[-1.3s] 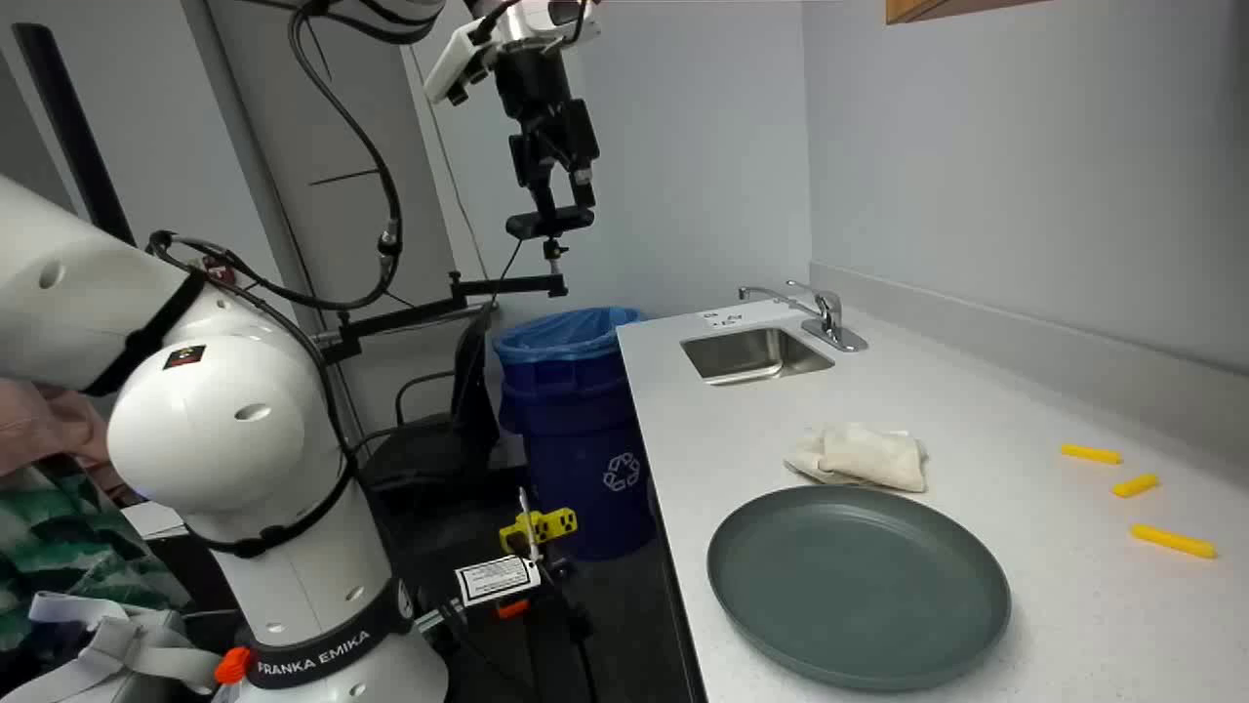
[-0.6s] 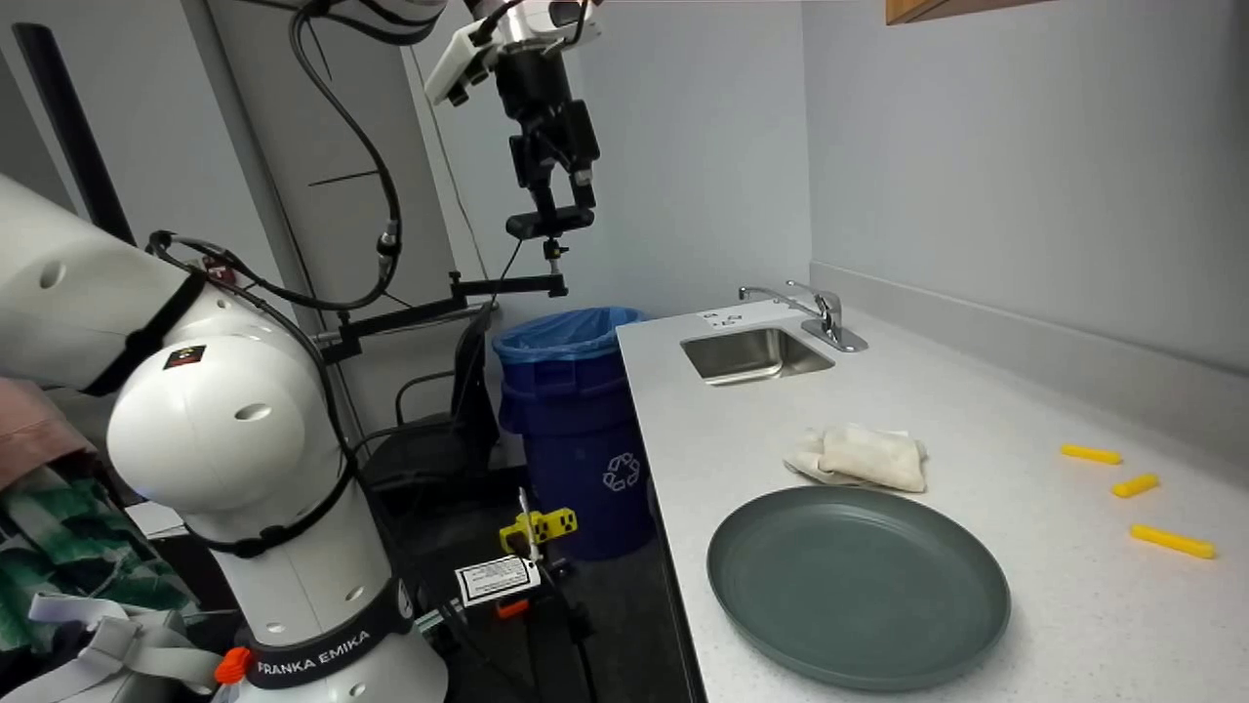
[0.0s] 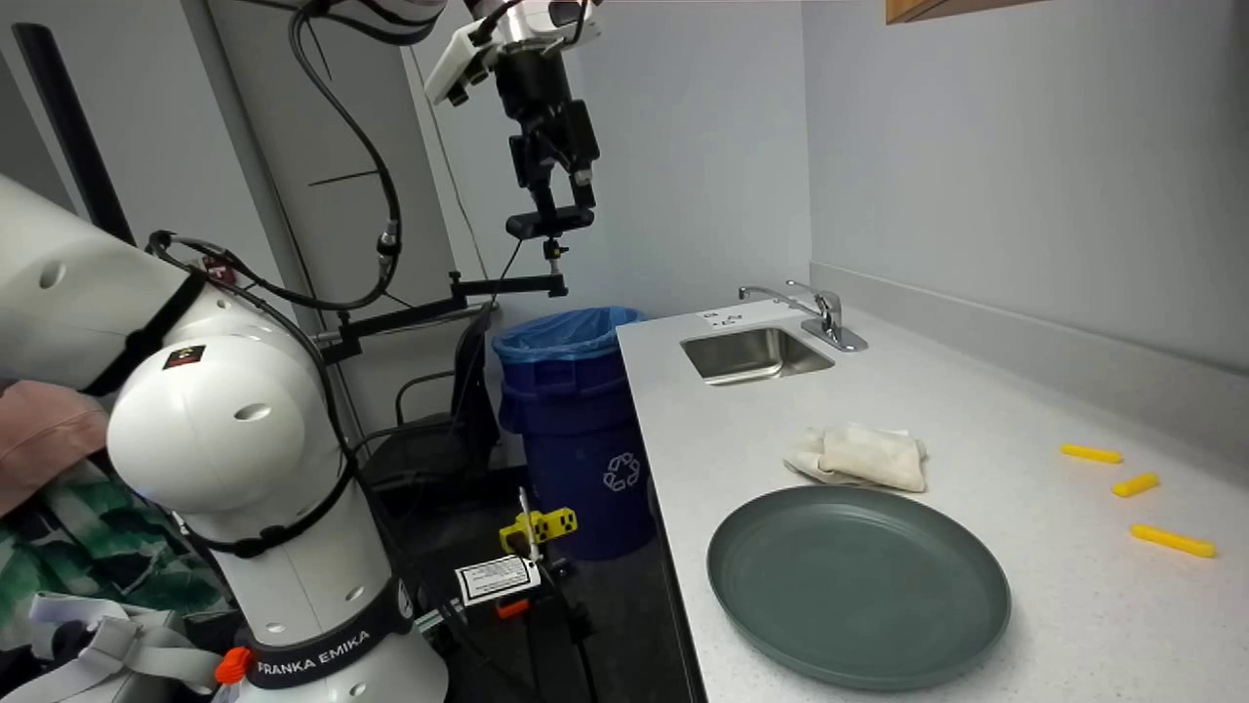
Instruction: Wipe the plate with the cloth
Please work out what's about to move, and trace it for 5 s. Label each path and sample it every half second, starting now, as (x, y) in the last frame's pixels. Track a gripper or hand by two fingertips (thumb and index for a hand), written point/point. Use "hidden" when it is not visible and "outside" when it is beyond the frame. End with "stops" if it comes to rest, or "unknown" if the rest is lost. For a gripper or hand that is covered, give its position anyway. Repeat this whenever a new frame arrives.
human hand: outside outside outside (95, 335)/(114, 351) (109, 384)/(129, 399) (115, 388)/(135, 403) (118, 377)/(138, 391) (120, 366)/(142, 379) outside outside outside
gripper: (588, 207)/(553, 219) (596, 221)/(562, 230) (640, 263)/(604, 265) (680, 300)/(642, 298) (679, 310)/(642, 306) (766, 340)/(720, 336) (831, 367)/(779, 359) (843, 400)/(792, 387) (845, 413)/(794, 397) (855, 444)/(803, 426) (867, 460)/(813, 444)

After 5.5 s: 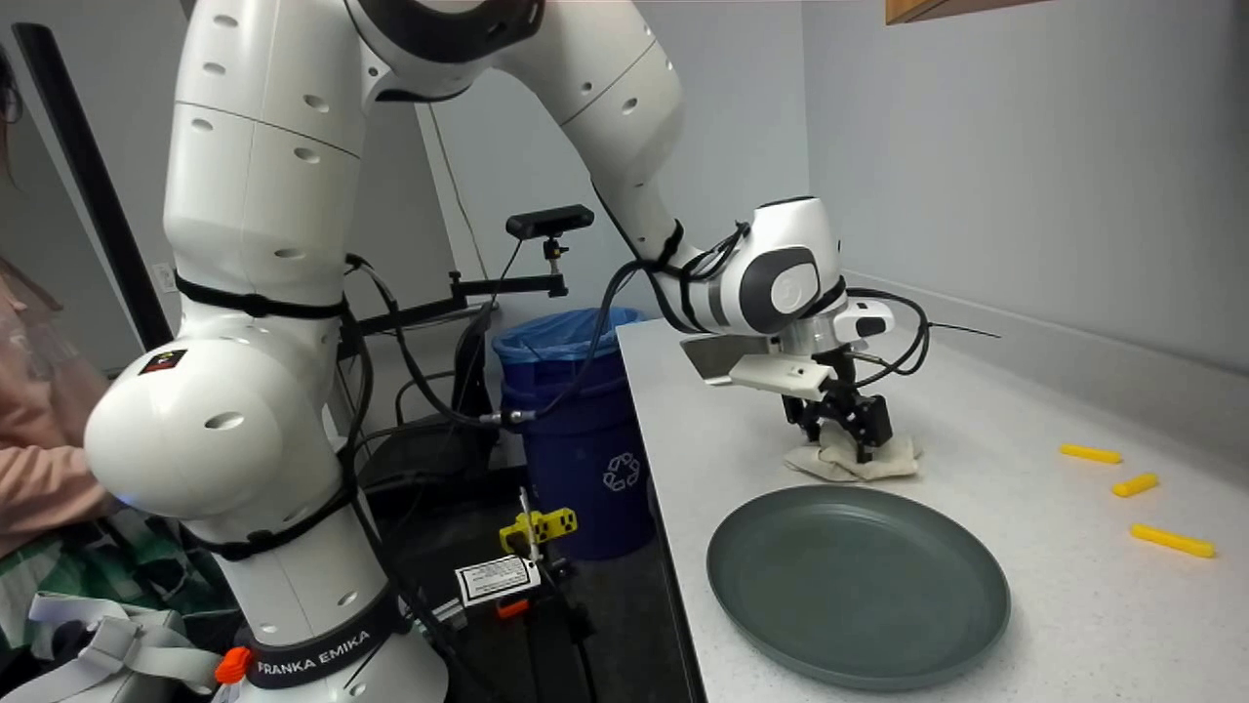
white cloth: (855, 455) (853, 450) (840, 450) (826, 452) (812, 453) (828, 489) (845, 524) (853, 527) (861, 525) (860, 526) (835, 549)
gripper: (864, 465)/(821, 452) (853, 461)/(839, 456) (827, 447)/(817, 443) (813, 448)/(803, 444) (804, 463)/(795, 458) (803, 465)/(794, 459) (833, 531)/(823, 523) (885, 543)/(873, 535) (874, 546)/(864, 537) (851, 536)/(841, 528) (820, 556)/(810, 548)

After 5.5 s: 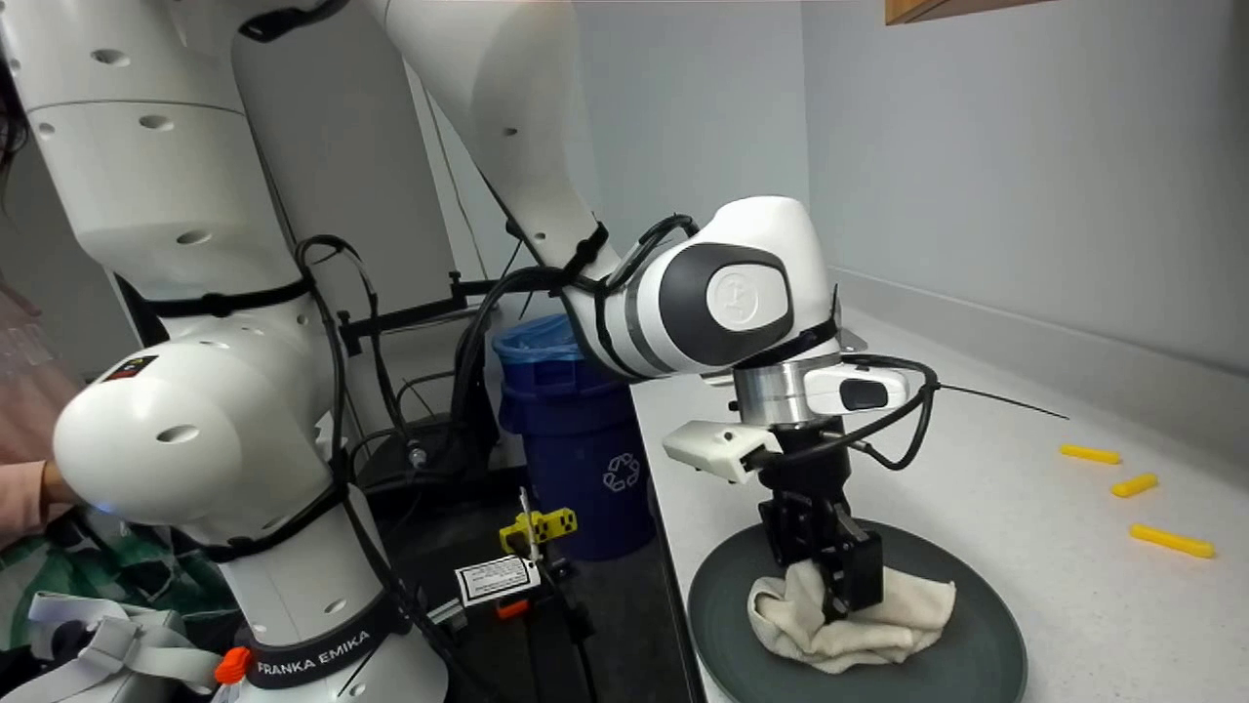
white cloth: (845, 617) (854, 635) (852, 593) (853, 526) (849, 485) (859, 459) (917, 517) (907, 530) (882, 490) (872, 466) (861, 458)
dark green plate: (857, 629) (857, 628) (855, 612) (857, 585) (858, 544) (859, 512) (874, 519) (875, 513) (868, 505) stops
gripper: (837, 627)/(825, 619) (845, 647)/(833, 640) (839, 607)/(830, 598) (844, 535)/(835, 527) (838, 476)/(829, 469) (848, 463)/(838, 457) (946, 545)/(931, 540) (894, 553)/(882, 547) (869, 499)/(858, 493) (879, 473)/(869, 467) (861, 473)/(853, 466)

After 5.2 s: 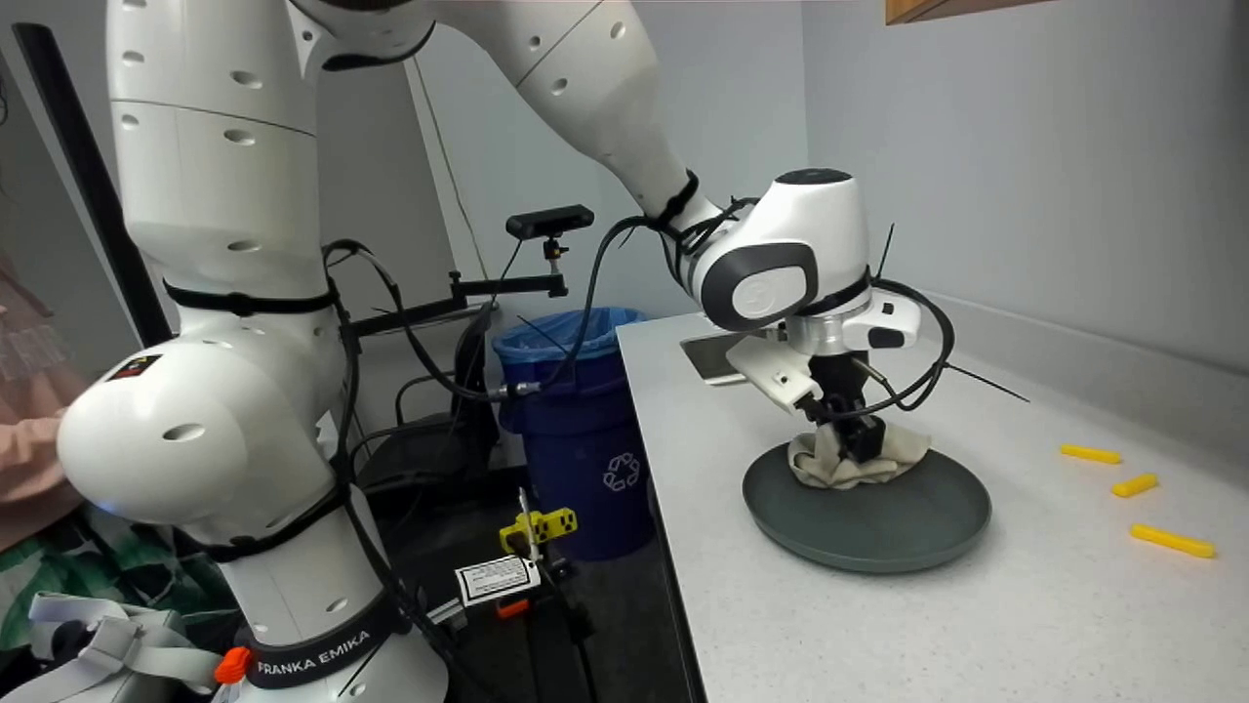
white cloth: (857, 455) (844, 486) (891, 540) (956, 547) (916, 513) (880, 443) (850, 374) (854, 411) stops
dark green plate: (866, 504) (869, 507) (913, 556) (919, 562) (919, 562) (900, 533) (884, 508) stops
gripper: (847, 463)/(838, 456) (830, 497)/(822, 489) (877, 558)/(866, 550) (945, 560)/(933, 553) (909, 526)/(899, 519) (865, 456)/(856, 451) (845, 383)/(836, 380) (851, 354)/(820, 347) (849, 348)/(797, 337) (816, 363)/(765, 354) (814, 300)/(759, 311)

